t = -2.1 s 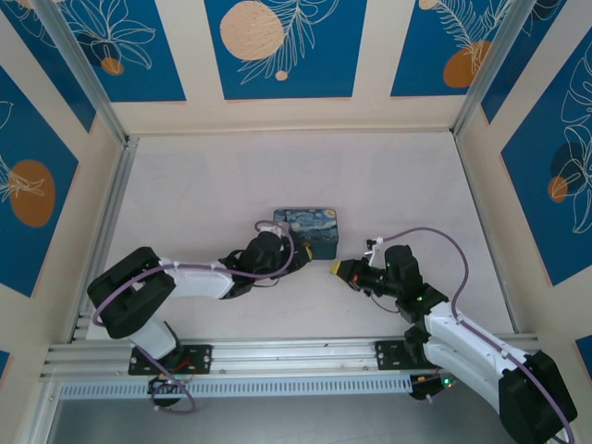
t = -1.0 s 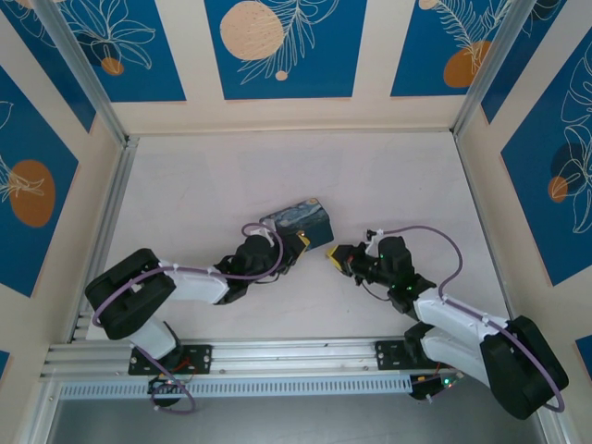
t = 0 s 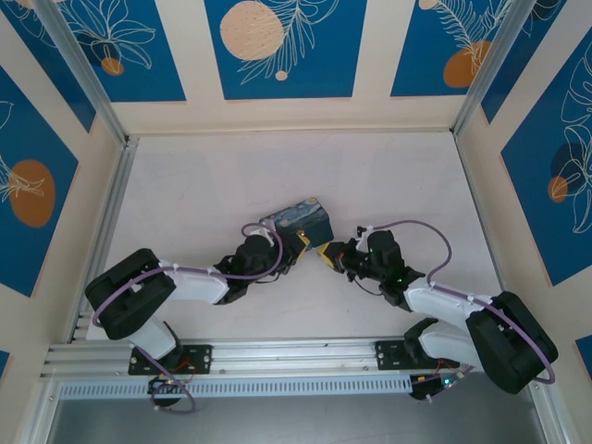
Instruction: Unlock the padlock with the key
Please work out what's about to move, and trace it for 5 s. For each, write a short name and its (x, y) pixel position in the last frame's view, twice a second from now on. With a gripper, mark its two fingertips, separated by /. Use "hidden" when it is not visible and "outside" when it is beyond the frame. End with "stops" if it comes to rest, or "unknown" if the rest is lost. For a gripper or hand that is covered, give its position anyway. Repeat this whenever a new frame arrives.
blue Starry Night tin box: (298, 228) (298, 228) (298, 228) (300, 224) (301, 223) (298, 221) (296, 219) (295, 218) (294, 217) (288, 217) (289, 224)
small teal padlock: (305, 246) (305, 246) (305, 244) (306, 239) (305, 237) (304, 235) (302, 231) (302, 229) (302, 230) (300, 230) (303, 241)
small silver key: (308, 250) (309, 249) (311, 246) (313, 241) (313, 239) (311, 237) (310, 232) (309, 229) (310, 229) (307, 230) (309, 244)
robot's left gripper: (306, 242)/(306, 241) (306, 242)/(306, 241) (305, 240)/(306, 240) (305, 237)/(306, 236) (305, 236)/(305, 235) (304, 235)/(304, 234) (302, 231)/(302, 230) (301, 228)/(301, 227) (301, 229)/(301, 228) (298, 228)/(298, 227) (302, 238)/(303, 237)
robot's right gripper: (321, 250)/(321, 250) (320, 247)/(320, 248) (319, 245)/(320, 245) (318, 240)/(318, 240) (318, 237)/(318, 238) (316, 236)/(316, 236) (313, 230)/(314, 231) (313, 226)/(313, 226) (310, 227)/(310, 228) (303, 226)/(303, 226) (306, 226)/(313, 245)

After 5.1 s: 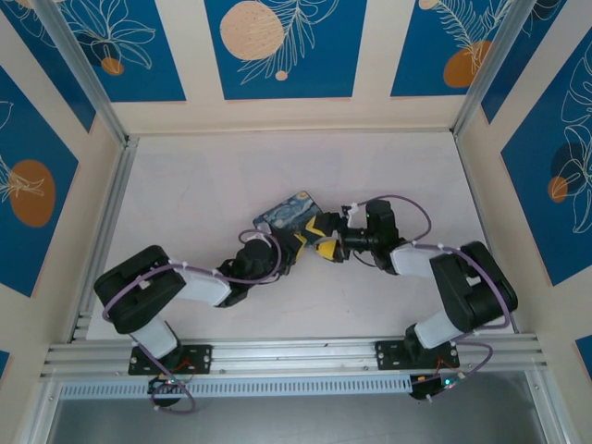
blue Starry Night tin box: (290, 225) (294, 231) (297, 233) (301, 235) stops
small teal padlock: (303, 243) (305, 252) stops
small silver key: (309, 247) (310, 256) (309, 261) (310, 263) hidden hidden hidden (312, 264) stops
robot's left gripper: (303, 241)/(303, 240) (301, 255)/(302, 254) (305, 256)/(306, 255) (308, 255)/(309, 255) (309, 255)/(310, 255) (310, 254)/(311, 253) (311, 253)/(311, 253) (308, 260)/(309, 259) (299, 268)/(316, 259) (279, 259)/(304, 249) (265, 257)/(291, 246)
robot's right gripper: (308, 226)/(315, 245) (319, 236)/(333, 245) (316, 268)/(329, 265) (314, 267)/(325, 261) (315, 264)/(325, 258) (315, 262)/(321, 259) (313, 263)/(326, 256) (325, 259)/(344, 255) (320, 266)/(338, 269) (314, 266)/(333, 269) (301, 241)/(319, 245)

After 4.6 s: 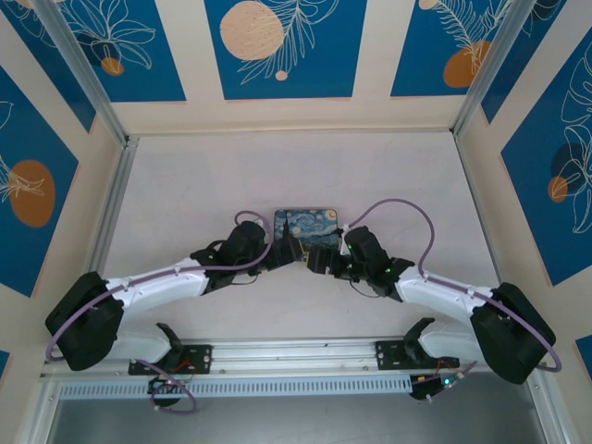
robot's left gripper: (273, 259)/(298, 248) (265, 256)/(291, 245) (270, 255)/(296, 245) (268, 249)/(295, 238) (265, 242)/(290, 230) stops
robot's right gripper: (310, 260)/(329, 263) (300, 241)/(318, 244) (314, 251)/(332, 254) (317, 259)/(333, 260) (311, 258)/(323, 256) (308, 258)/(314, 257) (308, 258)/(322, 255) (316, 247)/(330, 246) (314, 259)/(323, 259) (311, 260)/(319, 261) (308, 257)/(315, 257)

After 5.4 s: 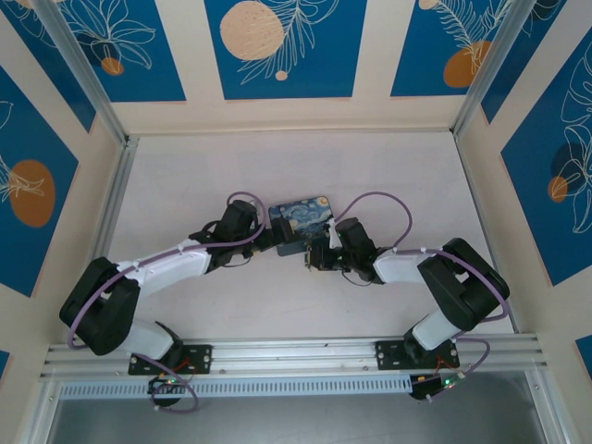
robot's left gripper: (263, 242)/(288, 230) (259, 230)/(287, 222) (249, 237)/(280, 233) (253, 238)/(283, 234) (254, 239)/(285, 233) (256, 238)/(287, 232) stops
robot's right gripper: (310, 257)/(313, 257) (311, 256)/(312, 256) (313, 257)/(313, 257) (313, 257)/(313, 257) (320, 258)/(321, 258) (315, 263)/(323, 268) (308, 259)/(315, 263) (304, 253)/(310, 256) (311, 252)/(312, 253) (317, 253)/(317, 253) (322, 246)/(324, 247)

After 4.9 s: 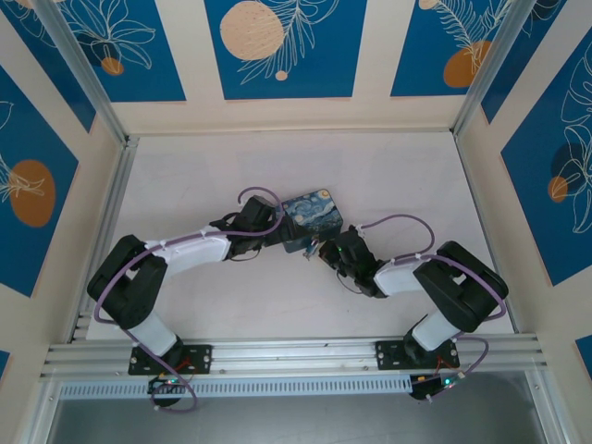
blue Starry Night tin box: (309, 221) (310, 220) (311, 220) (311, 220) (311, 220) (312, 219) (315, 216) (321, 213) stops
small teal padlock: (312, 248) (312, 247) (310, 246) (310, 247) (311, 249) (314, 247) (321, 241) (332, 234) (346, 236) (357, 243) (362, 250)
small silver key: (307, 256) (308, 256) (307, 256) (308, 257) (309, 260) (310, 258) (314, 251) (326, 243) (340, 244) (351, 249) (358, 256)
robot's left gripper: (260, 239)/(289, 231) (263, 239)/(291, 230) (263, 239)/(291, 230) (263, 239)/(291, 230) (263, 239)/(292, 230) (264, 239)/(292, 230) (271, 237)/(296, 228) (278, 237)/(302, 227) (279, 238)/(304, 229) (272, 242)/(299, 233) (269, 242)/(298, 234)
robot's right gripper: (324, 246)/(324, 247) (313, 250)/(322, 255) (306, 244)/(315, 247) (308, 245)/(315, 247) (310, 247)/(314, 248) (315, 248)/(318, 249) (324, 236)/(325, 238) (337, 232)/(338, 234) (344, 228)/(345, 230) (360, 234)/(361, 236) (364, 250)/(366, 252)

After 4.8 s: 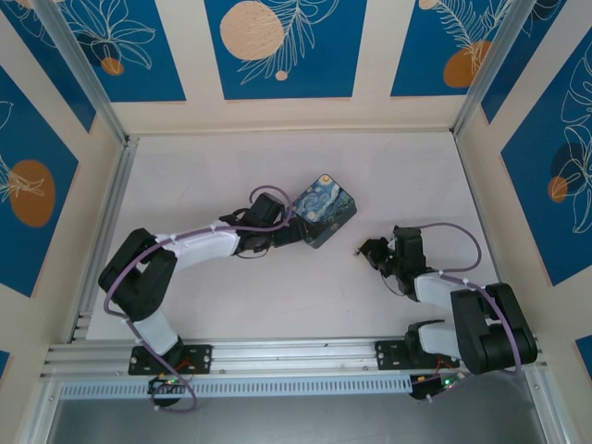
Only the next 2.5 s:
small silver key: (357, 253) (358, 258) (360, 263) stops
robot's left gripper: (271, 241)/(299, 232) (272, 235)/(301, 227) (252, 211)/(284, 205) (167, 215)/(204, 209) (152, 227)/(186, 222) (172, 218)/(204, 217)
robot's right gripper: (363, 246)/(364, 247) (364, 249)/(372, 260) (372, 236)/(389, 258) (394, 204)/(422, 223) (403, 211)/(434, 224) (382, 214)/(412, 218)

